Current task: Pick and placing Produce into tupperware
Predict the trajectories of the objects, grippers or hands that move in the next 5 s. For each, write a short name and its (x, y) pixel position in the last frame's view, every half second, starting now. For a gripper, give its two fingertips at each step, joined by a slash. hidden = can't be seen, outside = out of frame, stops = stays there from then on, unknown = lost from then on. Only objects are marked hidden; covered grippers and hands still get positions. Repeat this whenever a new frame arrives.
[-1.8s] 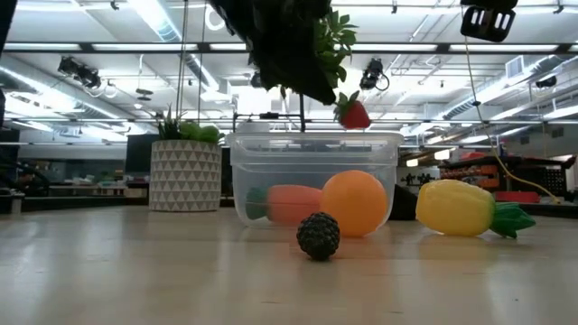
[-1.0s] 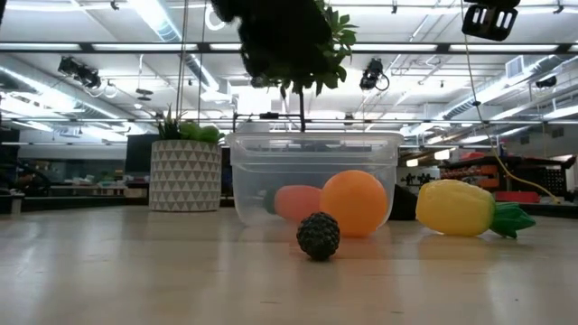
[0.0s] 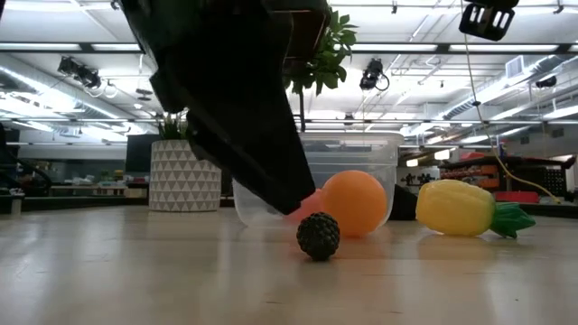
toy blackberry: (318, 237) (318, 237) (318, 237) (318, 237) (318, 237) (321, 237) (333, 228) (354, 167) (361, 63) (342, 68) (329, 138)
robot's left gripper: (290, 210)/(305, 196) (295, 210)/(315, 192) (307, 218)/(317, 210) (310, 242)/(321, 245) (313, 246)/(322, 250) (315, 247)/(322, 250) (332, 233)/(341, 231) (346, 214)/(357, 211) (364, 55)/(374, 26) (338, 81)/(346, 69) (328, 145)/(334, 139)

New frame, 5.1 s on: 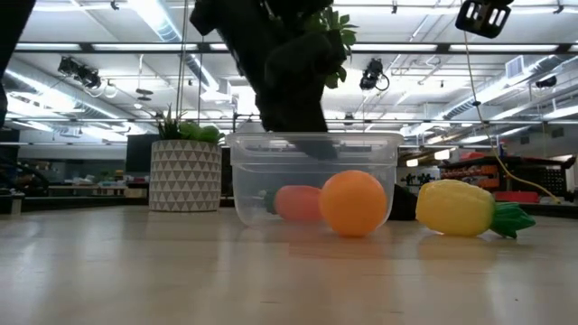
robot's left gripper: (325, 158)/(331, 154) (324, 177)/(331, 175) (323, 179)/(330, 177) (322, 179)/(330, 177) (327, 170)/(335, 166) (383, 14)/outside outside outside (220, 16)/(219, 7) (217, 23)/(215, 13) (219, 27)/(217, 18)
robot's right gripper: outside outside outside outside outside outside outside outside (494, 1)/(488, 19) (523, 85)/(511, 110) (496, 160)/(483, 178)

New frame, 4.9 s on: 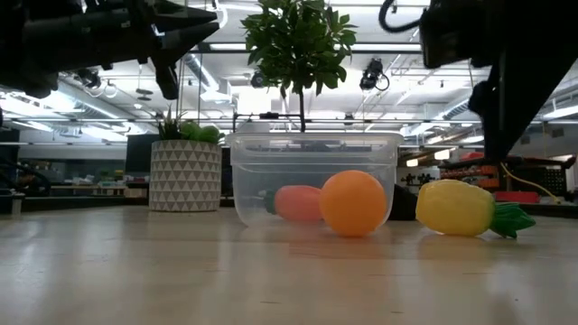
yellow toy pineapple: (471, 209) (471, 209) (471, 209) (471, 209) (477, 199) (455, 99) (383, 93) (337, 129) (340, 146) (352, 157) (352, 157)
robot's right gripper: (506, 141)/(491, 168) (471, 198)/(457, 198) (465, 221)/(445, 216) (443, 219)/(433, 215) (445, 216)/(436, 214) (454, 105)/(441, 130) (294, 32)/(303, 62) (312, 126)/(321, 142) (315, 143)/(324, 154) (329, 155)/(334, 163) (330, 154)/(335, 163)

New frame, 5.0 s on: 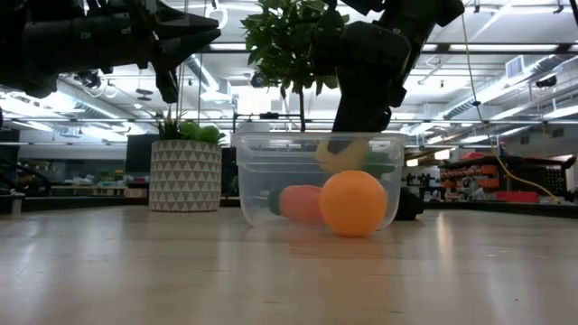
yellow toy pineapple: (352, 157) (348, 184) (346, 200) stops
toy carrot with green top: (304, 204) (293, 204) (286, 204) stops
robot's left gripper: (220, 32)/(218, 24) (220, 32)/(218, 24) (220, 35)/(219, 27) (221, 35)/(219, 28) (221, 35)/(219, 28) outside outside outside outside outside outside
robot's right gripper: (330, 154)/(335, 163) (322, 147)/(329, 159) (339, 53)/(332, 81) (537, 44)/(498, 87) (518, 58)/(556, 113) outside/(561, 13) (331, 210)/(391, 224) (323, 201)/(381, 210) (302, 195)/(375, 211) (329, 194)/(394, 204) (323, 203)/(383, 207)

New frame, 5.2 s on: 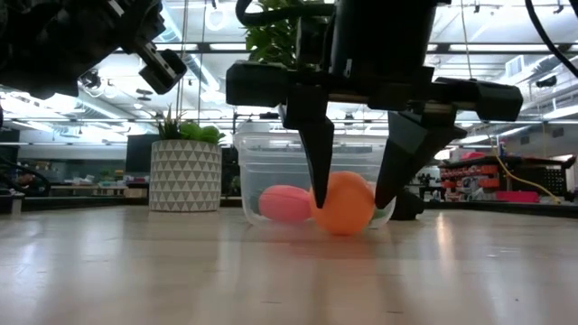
round toy orange: (342, 203) (345, 203) (349, 203) (343, 203) (344, 203) (347, 203) (342, 203) (340, 156) (340, 97) (318, 66) (279, 83)
robot's right gripper: (322, 205)/(380, 206) (306, 210)/(368, 214) (288, 226)/(368, 234) (302, 220)/(406, 219) (296, 203)/(384, 202) (292, 205)/(376, 201) (305, 209)/(372, 205) (311, 209)/(368, 205) (320, 173)/(383, 176) (291, 24)/(337, 46) (260, 88)/(298, 99)

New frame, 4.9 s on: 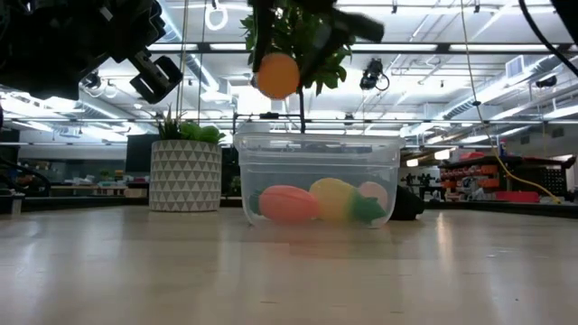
round toy orange: (277, 76) (284, 103) (288, 120) (291, 121) (293, 187) (290, 193) stops
robot's left gripper: outside outside outside outside outside outside outside (199, 1)/outside (212, 15)/(208, 6) stops
robot's right gripper: (259, 73)/(298, 86) (267, 111)/(307, 119) (269, 117)/(309, 125) (272, 119)/(311, 127) (266, 118)/(315, 127) (316, 90)/(362, 94) outside/(459, 15) outside (551, 101)/(530, 111) (434, 118)/(433, 124) (405, 122)/(409, 141)

